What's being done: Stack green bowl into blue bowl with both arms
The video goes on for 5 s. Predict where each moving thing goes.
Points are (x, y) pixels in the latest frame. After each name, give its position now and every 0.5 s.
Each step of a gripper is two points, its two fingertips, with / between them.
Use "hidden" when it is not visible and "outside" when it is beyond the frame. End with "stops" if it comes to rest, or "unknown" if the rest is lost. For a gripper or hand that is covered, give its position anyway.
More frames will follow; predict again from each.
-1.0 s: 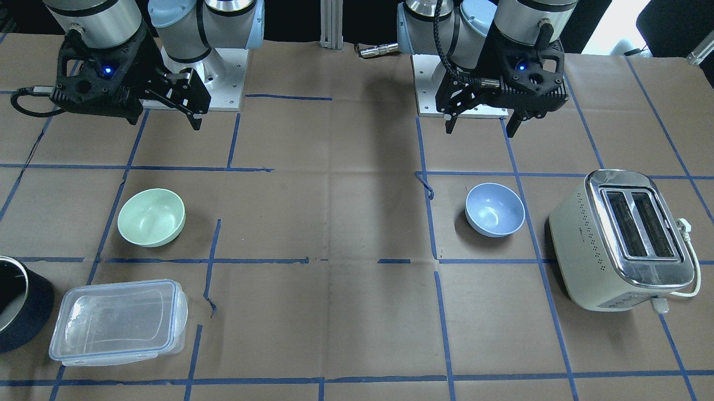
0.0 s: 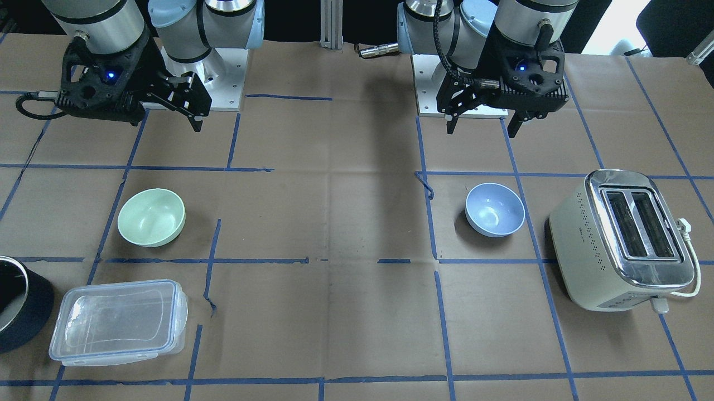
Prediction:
green bowl: (151, 217) (151, 217) (151, 217) (151, 217) (151, 217) (148, 213) (144, 209) (141, 204) (140, 195) (138, 187) (143, 181)
blue bowl: (494, 209) (494, 209) (494, 209) (494, 209) (494, 209) (464, 222) (431, 236) (401, 247) (376, 250) (351, 253) (330, 255)
robot's left gripper: (506, 136)/(451, 132) (506, 163)/(457, 158) (496, 185)/(455, 182) (482, 196)/(447, 195) (471, 204)/(448, 203) (461, 207)/(459, 207) (428, 221)/(425, 221) (353, 238)/(351, 238) (313, 240)/(311, 240) (311, 240)/(300, 237) (345, 228)/(303, 218)
robot's right gripper: (196, 128)/(140, 123) (132, 139)/(75, 134) (81, 155)/(29, 150) (117, 191)/(72, 187) (137, 208)/(96, 209) (141, 209)/(102, 210) (123, 209)/(120, 209) (111, 202)/(109, 202) (109, 185)/(107, 185) (110, 182)/(108, 183) (110, 179)/(108, 179)

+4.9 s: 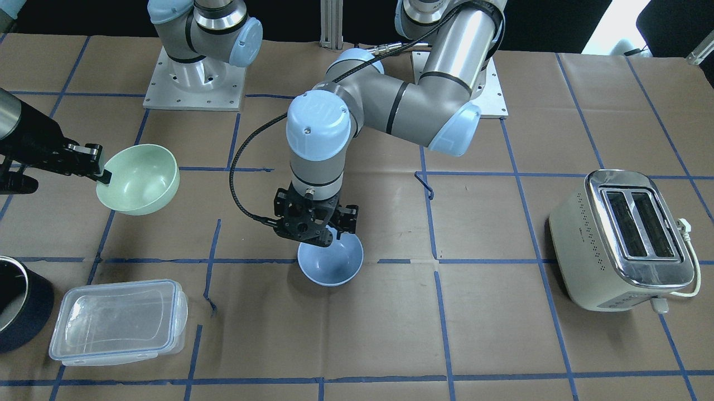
green bowl: (137, 179) (173, 188) (224, 203) (285, 220) (329, 234) (330, 241) (330, 247) stops
robot's left gripper: (335, 233)/(297, 223) (415, 181)/(365, 170) (474, 146)/(421, 137) (492, 144)/(438, 138) (498, 150)/(444, 143) (499, 148)/(445, 141) stops
robot's right gripper: (109, 179)/(107, 180) (128, 181)/(126, 181) (197, 198)/(194, 197) (278, 210)/(276, 210) (301, 225)/(299, 225) (302, 236)/(301, 236) (306, 241)/(299, 239) (310, 240)/(277, 231) (279, 195)/(235, 185) (221, 140)/(170, 132) (200, 121)/(146, 113)

